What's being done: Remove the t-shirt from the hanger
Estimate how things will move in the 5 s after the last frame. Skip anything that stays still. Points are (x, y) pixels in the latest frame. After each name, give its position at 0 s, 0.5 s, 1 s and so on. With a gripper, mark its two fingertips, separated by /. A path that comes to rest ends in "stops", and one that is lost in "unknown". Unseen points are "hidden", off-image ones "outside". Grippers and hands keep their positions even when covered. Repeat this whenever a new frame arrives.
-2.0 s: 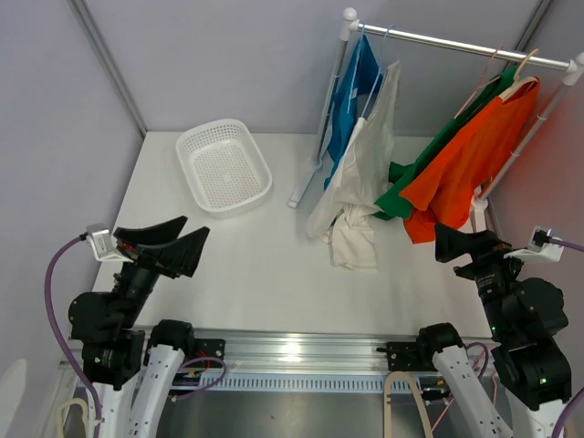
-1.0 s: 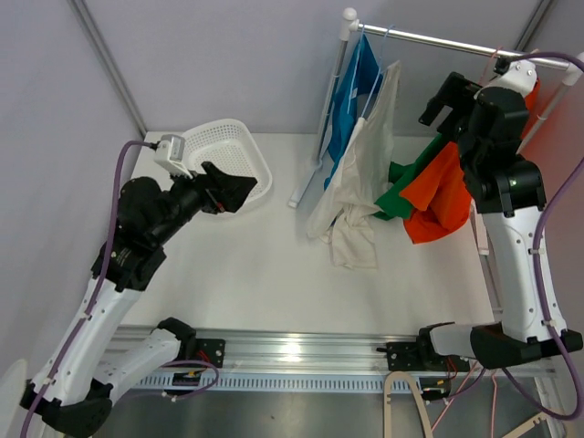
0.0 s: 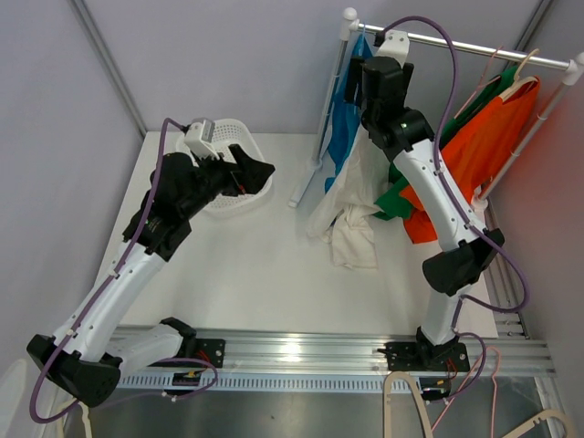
cream t-shirt: (358, 184) (358, 184) (358, 187) (359, 192) (359, 196) (360, 243) (361, 245) (367, 251) (360, 280) (353, 269) (324, 249)
blue t-shirt: (349, 115) (348, 115) (347, 120) (346, 128) (345, 137) (347, 147) (346, 148) stops
light blue wire hanger: hidden hidden hidden hidden hidden (387, 217) (390, 220) (389, 219) (386, 216) (387, 246) (403, 233)
robot's left gripper: (245, 167)/(273, 167) (245, 164)/(273, 165) (246, 164)/(274, 163) (246, 164)/(274, 163) (262, 169)/(291, 174) (309, 262)/(318, 300) (345, 265)/(357, 302) (383, 272)/(383, 272) (384, 350)/(384, 350) (353, 238)/(353, 238) (289, 242)/(289, 242)
robot's right gripper: (358, 84)/(389, 89) (367, 71)/(391, 75) (373, 72)/(391, 75) (385, 73)/(385, 73) (401, 84)/(401, 84) (409, 164)/(409, 164) (411, 169)/(411, 169) (405, 168)/(405, 168) (398, 160)/(398, 160) (377, 227)/(377, 227) (399, 194)/(399, 194)

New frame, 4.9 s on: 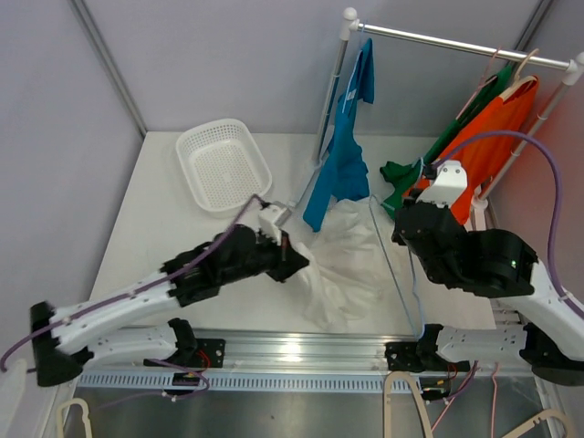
cream t-shirt: (343, 263) (247, 193) (217, 136) (233, 157) (235, 167) stops
blue t-shirt: (343, 151) (343, 154) (343, 158) (342, 159) (342, 159) (342, 157) (342, 157) (343, 157) (346, 155) (350, 154) (354, 156)
light blue wire hanger: (403, 251) (404, 158) (395, 104) (388, 95) (373, 100) (359, 99) (364, 100) (372, 102) (373, 102) (374, 102) (378, 103)
light blue wire hanger: (352, 89) (351, 89) (352, 89) (352, 89) (352, 89) (351, 89) (351, 89) (352, 90) (358, 93) (363, 96) (371, 104)
robot's left gripper: (307, 260)/(307, 260) (227, 99)/(227, 99) outside (226, 95)/(226, 95) (220, 161)/(235, 139) (212, 155)/(233, 132) (210, 138)/(235, 118) (248, 141)/(278, 130) (255, 135)/(284, 127) (291, 137)/(319, 142) (309, 142)/(337, 158)
robot's right gripper: (398, 210)/(398, 210) (408, 112)/(408, 112) (395, 64)/(395, 64) (369, 73)/(396, 78) (353, 71)/(390, 76) (361, 65)/(388, 70) (351, 68)/(378, 72) (347, 65)/(373, 69) (366, 65)/(369, 65) (361, 62)/(361, 62) (377, 70)/(377, 70)

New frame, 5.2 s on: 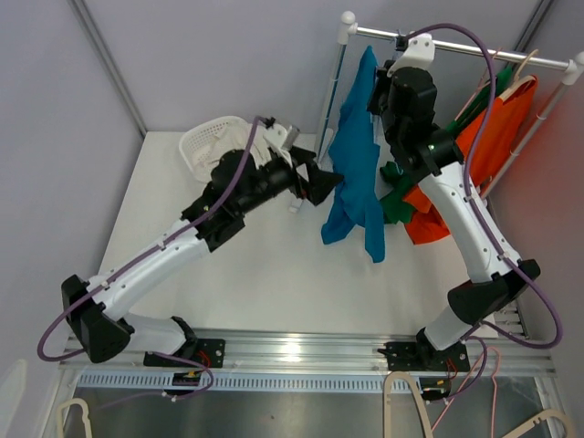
blue t-shirt: (357, 161) (351, 208) (355, 223) (360, 255) (339, 243) (276, 158) (204, 136) (208, 153) (213, 166) (215, 172) (215, 172)
light blue wire hanger: (382, 105) (381, 100) (381, 100) (383, 96) (386, 102) (385, 99) (380, 81) (367, 79) (361, 81) (357, 84) (355, 82)
light blue wire hanger: (376, 111) (376, 150) (369, 166) (383, 196) (403, 232) (417, 197) (422, 122) (414, 124) (407, 136) (395, 124) (380, 97)
robot's left gripper: (317, 155)/(343, 175) (332, 238)/(346, 275) (369, 239)/(375, 250) (380, 323)/(380, 323) (318, 193)/(318, 193) (247, 70)/(247, 70) outside (225, 127)/(225, 127) (217, 165)/(236, 150) (218, 183)/(243, 166) (223, 160)/(251, 145)
robot's right gripper: (378, 84)/(378, 84) (374, 122)/(374, 122) (367, 139)/(367, 139) (369, 150)/(369, 150) (389, 199)/(389, 199) (422, 163)/(422, 163) (427, 91)/(427, 91) (399, 105)/(399, 105) (399, 136)/(399, 136) (397, 84)/(397, 84) (391, 54)/(391, 54)

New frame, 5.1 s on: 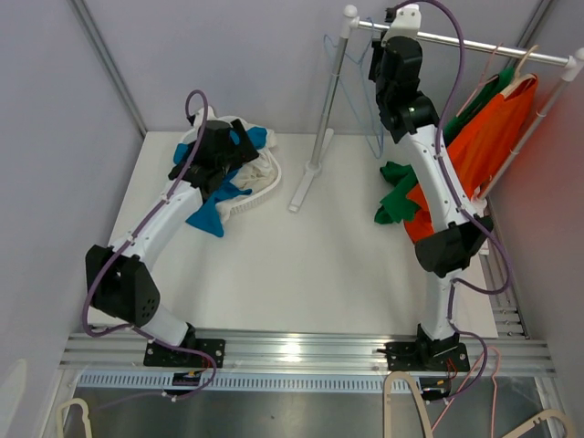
green t-shirt: (433, 161) (433, 161) (433, 161) (431, 163) (429, 165) (424, 165) (416, 163) (408, 160) (407, 180) (410, 183) (409, 175)
light blue wire hanger: (355, 82) (352, 92) (358, 92) (358, 91) (357, 90) (357, 90) (357, 90) (357, 91) (356, 121) (355, 121) (357, 106)
light blue wire hanger: (376, 89) (379, 94) (380, 95) (380, 94) (380, 92) (379, 92) (379, 95) (378, 98) (376, 121) (379, 122) (381, 108)
beige hanger: (513, 88) (514, 91) hidden hidden (517, 86) (517, 86) (517, 88) (517, 90) (524, 100) (527, 99) (524, 91)
metal clothes rack: (436, 109) (436, 112) (436, 111) (436, 111) (436, 111) (436, 112) (435, 113) (435, 115) (434, 131) (434, 135) (434, 127)
robot's left gripper: (224, 162)/(252, 148) (228, 163)/(257, 151) (239, 152)/(273, 145) (252, 154)/(288, 151) (257, 155)/(293, 153) (268, 161)/(303, 164) (270, 162)/(304, 165) (271, 164)/(305, 167) (289, 176)/(321, 187) (296, 175)/(328, 188) (296, 176)/(328, 190)
robot's right gripper: (385, 54)/(385, 54) (372, 88)/(408, 90) (458, 91)/(489, 104) (460, 95)/(483, 106) (464, 89)/(484, 99) (469, 83)/(478, 88) (469, 92)/(478, 96) (436, 87)/(436, 87) (435, 108)/(435, 108) (459, 72)/(459, 72) (443, 87)/(443, 87)

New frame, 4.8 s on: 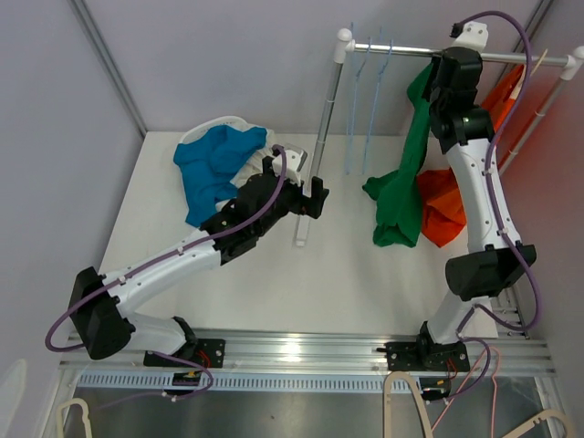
green t-shirt: (405, 173) (415, 178) (408, 205) (400, 215) (400, 239) (389, 260) (374, 263) (328, 251) (257, 156) (256, 142) (265, 146)
orange t-shirt: (469, 164) (476, 178) (475, 174) (474, 173) (472, 175) (469, 175) (466, 175) stops
light blue wire hanger: (354, 99) (360, 118) (365, 108) (365, 122) (357, 112) (357, 114) (361, 116) (360, 119) (369, 119) (367, 117) (364, 115)
light blue wire hanger: (376, 100) (388, 120) (390, 115) (380, 120) (382, 114) (381, 114) (382, 115) (381, 119) (386, 119) stops
pink wire hanger: hidden (454, 109) (440, 156) (436, 162) (436, 168) (445, 198) (453, 229) (434, 171) (434, 123) (424, 117) (413, 120)
beige hanger: (522, 86) (527, 98) stops
robot's left gripper: (296, 176)/(327, 190) (298, 177)/(329, 191) (347, 223)/(368, 256) (386, 265)/(395, 303) (423, 298)/(423, 298) (395, 324)/(395, 324) (362, 265)/(362, 265) (292, 200)/(292, 200) (295, 13)/(295, 13) (244, 35)/(244, 35) (215, 101)/(215, 101)
robot's right gripper: (440, 80)/(440, 80) (453, 92)/(453, 92) (439, 146)/(439, 146) (433, 149)/(433, 149) (429, 151)/(429, 151) (430, 173)/(430, 173) (458, 198)/(458, 198) (438, 139)/(438, 139) (441, 82)/(441, 82) (426, 75)/(426, 75) (411, 98)/(411, 98)

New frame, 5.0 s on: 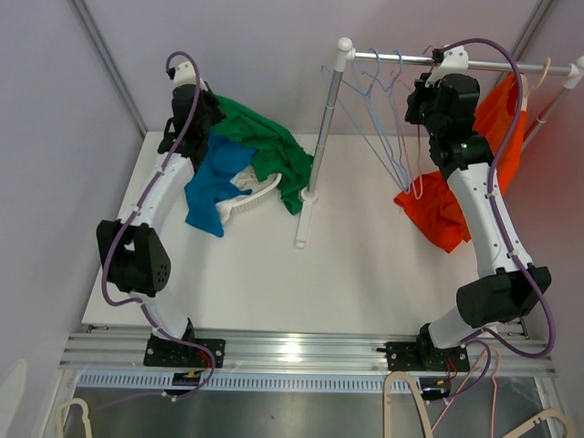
green t-shirt: (265, 146) (233, 117) (233, 126) (248, 154) (249, 157) (246, 155) stops
orange t-shirt: (463, 177) (463, 177) (463, 177) (463, 177) (463, 177) (463, 177) (463, 177) (463, 177) (465, 167) (465, 161) (461, 161)
beige hanger: (524, 100) (524, 100) (524, 100) (524, 100) (524, 100) (524, 100) (524, 100) hidden (527, 89) (524, 83) (511, 100)
robot's left gripper: (215, 101)/(215, 101) (167, 17)/(167, 17) (162, 41)/(162, 41) (219, 139)/(219, 139) (228, 180)/(247, 162) (232, 165)/(248, 144) (223, 150)/(242, 128) (216, 152)/(238, 130) (212, 123)/(238, 106) (239, 99)/(274, 106) (313, 136)/(337, 172)
robot's right gripper: (411, 98)/(411, 98) (408, 103)/(408, 103) (408, 103)/(408, 103) (390, 109)/(422, 111) (462, 92)/(508, 104) (521, 102)/(560, 122) (514, 100)/(543, 115) (523, 103)/(524, 104) (519, 95)/(522, 96) (516, 87)/(519, 87) (502, 113)/(505, 114)

